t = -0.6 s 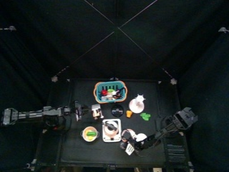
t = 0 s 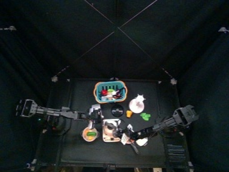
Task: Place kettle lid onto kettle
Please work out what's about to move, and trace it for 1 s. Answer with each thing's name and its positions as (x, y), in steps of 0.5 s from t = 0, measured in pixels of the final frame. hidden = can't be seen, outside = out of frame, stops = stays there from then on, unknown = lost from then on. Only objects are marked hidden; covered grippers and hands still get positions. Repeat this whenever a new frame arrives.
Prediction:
robot's right gripper: (118, 133) (121, 127) (118, 127)

